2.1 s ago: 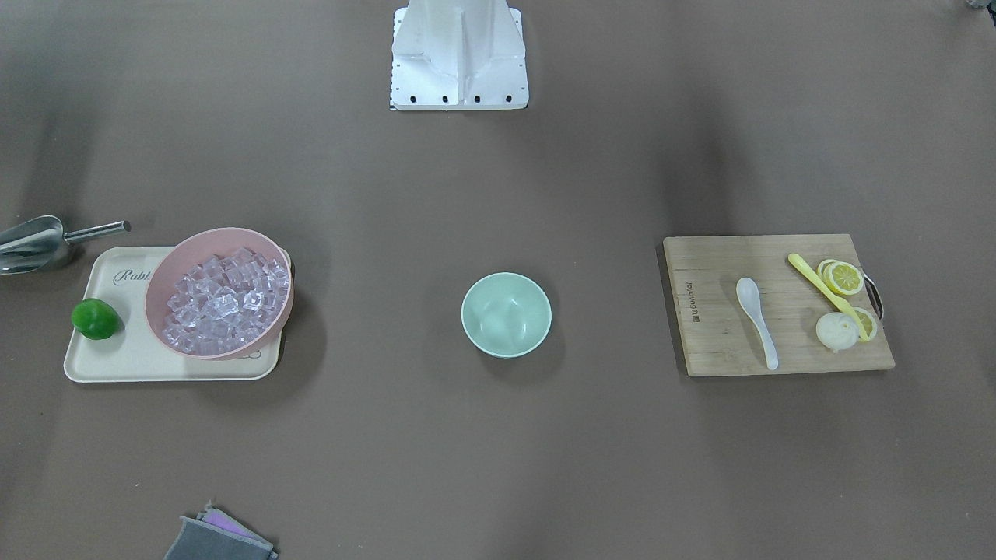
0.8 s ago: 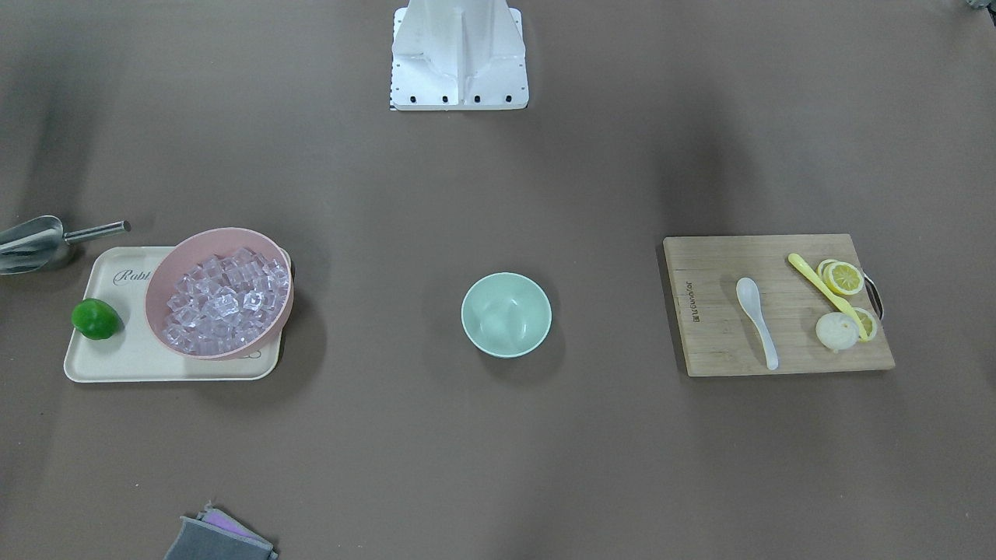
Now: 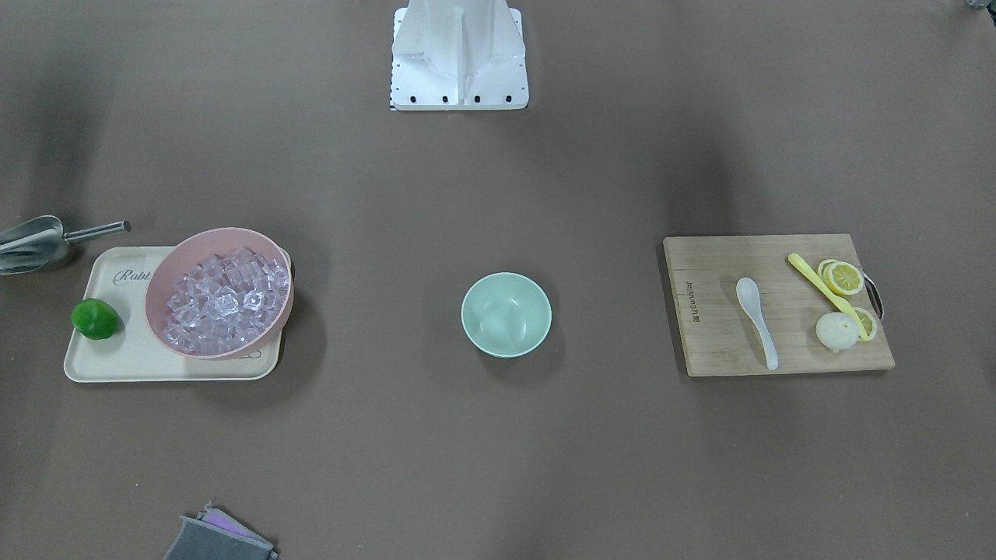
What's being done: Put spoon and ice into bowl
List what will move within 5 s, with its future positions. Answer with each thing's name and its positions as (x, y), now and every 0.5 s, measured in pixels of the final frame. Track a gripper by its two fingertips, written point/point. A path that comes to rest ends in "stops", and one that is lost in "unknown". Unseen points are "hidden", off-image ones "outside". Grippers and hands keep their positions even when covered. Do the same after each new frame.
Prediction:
white spoon: (756, 319) (756, 319) (756, 319) (756, 319) (756, 319) (756, 319) (714, 312) (655, 303) (602, 297) (567, 304) (532, 311)
robot's left gripper: outside outside/(966, 243) (914, 294)/(857, 278) (822, 319)/(769, 314) (789, 340)/(757, 338) (775, 341)/(749, 339) (760, 340)/(750, 339) (719, 332)/(711, 332) (594, 313)/(587, 313) (533, 305)/(525, 304) (520, 326)/(512, 326)
robot's right gripper: outside outside (90, 261)/(22, 267) (198, 282)/(130, 277) (225, 279)/(158, 274) (228, 278)/(161, 273) (229, 278)/(162, 273) (233, 278)/(167, 273) (233, 283)/(169, 277) (245, 295)/(189, 291) (264, 298)/(209, 295)

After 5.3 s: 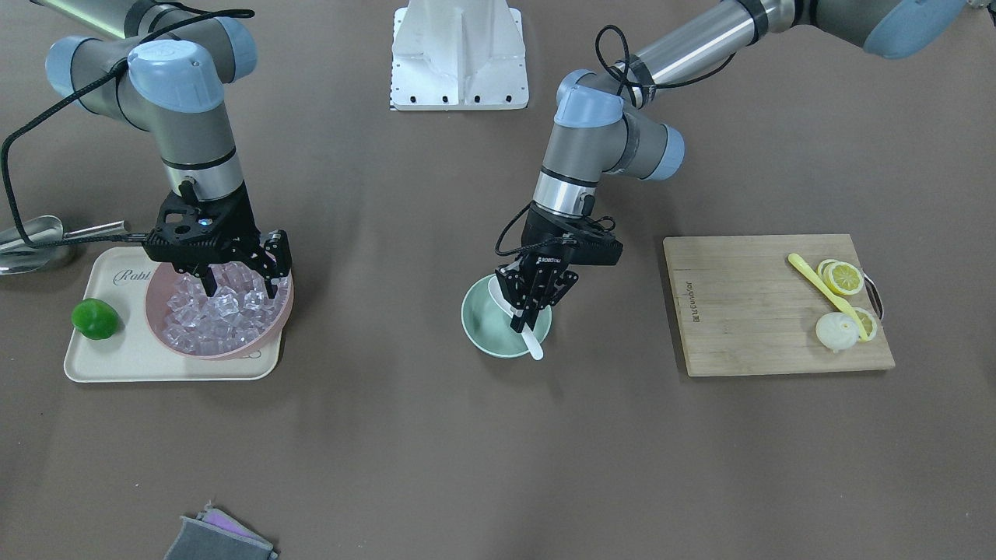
clear ice cube: (226, 303) (226, 303) (226, 303) (226, 303) (226, 303) (226, 303) (233, 302) (266, 298) (312, 291) (385, 299) (426, 298)
robot's left gripper: (523, 331)/(516, 331) (533, 317)/(498, 316) (677, 292)/(619, 282) (785, 291)/(725, 276) (791, 291)/(731, 277) (791, 292)/(731, 277) (791, 292)/(731, 278) (822, 298)/(760, 285) (994, 298)/(917, 281) outside outside
robot's right gripper: (270, 296)/(214, 295) (273, 295)/(218, 293) (266, 296)/(216, 299) (257, 296)/(209, 303) (247, 301)/(207, 308) (241, 307)/(207, 313) (239, 309)/(219, 312) (271, 309)/(252, 311) (325, 301)/(306, 301) (394, 309)/(375, 307) (465, 316)/(447, 314)

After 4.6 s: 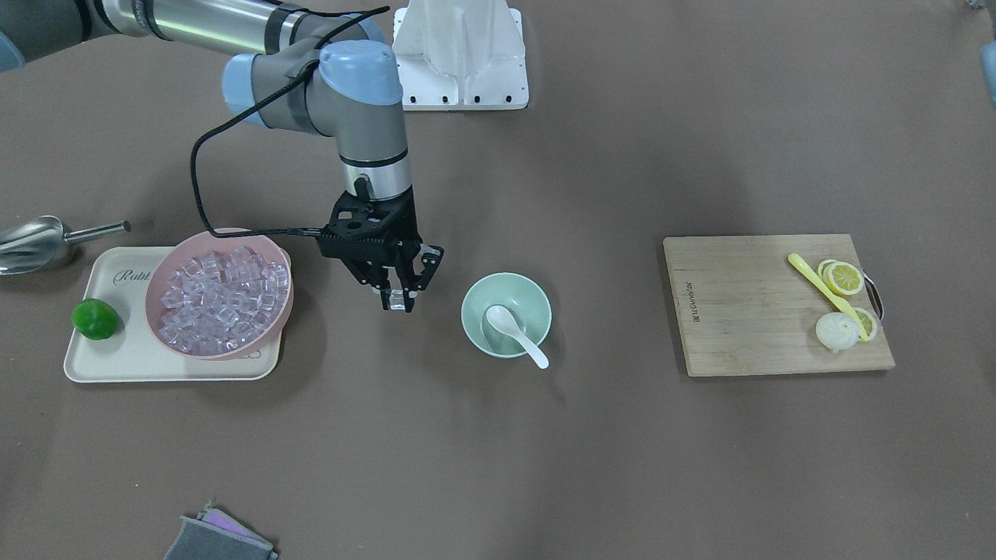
clear ice cube: (397, 300) (431, 298) (465, 296) (492, 294) stops
robot's left gripper: outside outside outside/(993, 222) outside/(992, 221) outside/(986, 213) outside/(994, 198) outside outside stops
robot's right gripper: (406, 310)/(387, 308) (475, 317)/(457, 314) (498, 306)/(481, 303) (507, 303)/(477, 298) (506, 324)/(447, 314) (386, 371)/(317, 367) (202, 350)/(121, 359) outside outside outside outside

